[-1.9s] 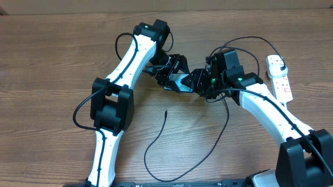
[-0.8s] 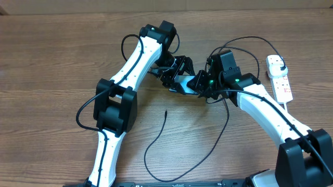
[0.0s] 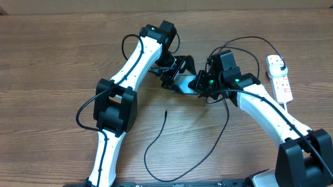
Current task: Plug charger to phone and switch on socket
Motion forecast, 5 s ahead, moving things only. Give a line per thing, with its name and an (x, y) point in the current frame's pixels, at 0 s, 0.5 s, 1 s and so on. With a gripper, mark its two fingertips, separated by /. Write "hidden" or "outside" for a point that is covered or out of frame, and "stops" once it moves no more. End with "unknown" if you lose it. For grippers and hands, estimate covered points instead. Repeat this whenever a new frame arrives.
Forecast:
Galaxy smartphone: (187, 85) (196, 80) (206, 71) (198, 56) (197, 48) (196, 44) (194, 42) (191, 43) (190, 43) (185, 42) (177, 41)
robot's left gripper: (184, 93)/(195, 74) (183, 88)/(197, 67) (157, 68)/(168, 45) (176, 64)/(187, 41) (172, 51)/(183, 27) (178, 48)/(191, 23) (176, 48)/(188, 22) (176, 47)/(186, 23) (179, 40)/(183, 30) (181, 33)/(182, 32) (180, 35)/(181, 35)
robot's right gripper: (191, 86)/(191, 87) (192, 87)/(192, 87) (215, 74)/(215, 74) (203, 56)/(203, 56) (203, 50)/(203, 50) (199, 44)/(199, 44) (195, 41)/(195, 41) (190, 44)/(190, 44) (190, 44)/(190, 44) (191, 41)/(191, 41) (190, 37)/(187, 47)

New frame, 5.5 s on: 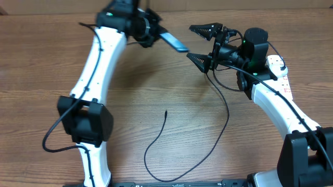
Galaxy smartphone: (170, 39) (145, 44) (131, 43) (124, 41) (125, 42) (127, 42) (130, 42) (130, 42) (130, 42) (127, 38) (122, 30)
black charger cable: (228, 111) (228, 111) (228, 111) (228, 111) (228, 111) (228, 111) (228, 111) (228, 111) (228, 107) (226, 97) (224, 89)
robot's left gripper: (164, 31)/(164, 31) (145, 36)/(145, 36) (126, 30)/(126, 30) (127, 31)/(127, 31) (127, 31)/(127, 31) (129, 31)/(129, 31) (133, 31)/(133, 31) (133, 31)/(133, 31) (132, 32)/(132, 32) (131, 29)/(131, 28) (126, 17)/(126, 17)
robot's right gripper: (191, 30)/(189, 54) (190, 56)/(197, 74) (193, 62)/(210, 73) (173, 100)/(197, 103) (160, 115)/(184, 115) (159, 117)/(181, 117) (161, 119)/(181, 119) (158, 120)/(173, 120) (167, 121)/(167, 121) (173, 108)/(173, 108) (158, 84)/(158, 84)

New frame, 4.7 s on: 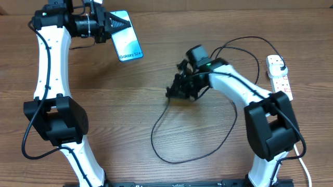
Galaxy smartphone: (125, 36) (122, 28) (122, 23) (123, 19) (124, 16) (126, 13) (133, 14) (135, 12) stops
robot's left gripper: (128, 24)/(128, 24) (126, 13)/(126, 13) (125, 8)/(125, 8) (124, 4)/(124, 4) outside outside outside outside outside stops
robot's right gripper: (168, 97)/(168, 97) (155, 81)/(155, 81) (153, 75)/(153, 75) (152, 69)/(152, 69) (149, 63)/(149, 63) (147, 53)/(147, 53) (146, 48)/(146, 48) stops

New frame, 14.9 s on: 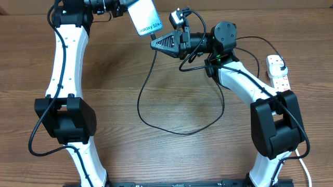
Galaxy smartphone: (144, 11) (143, 10) (141, 11) (119, 10) (122, 11) (125, 12) (127, 12) (128, 12) (127, 12) (127, 12) (131, 14)
black charger cable: (220, 88) (220, 88) (220, 88) (221, 90) (229, 92) (228, 96) (228, 96) (227, 95) (225, 92) (223, 90) (222, 89)
robot's right gripper: (153, 44)/(153, 44) (153, 44)/(153, 44) (153, 44)/(153, 44) (164, 71)/(164, 71) (196, 93)/(196, 93) (191, 98)/(202, 104) (194, 97)/(199, 100) (191, 95)/(191, 95) (153, 74)/(153, 74) (149, 65)/(149, 65) (149, 59)/(149, 59)

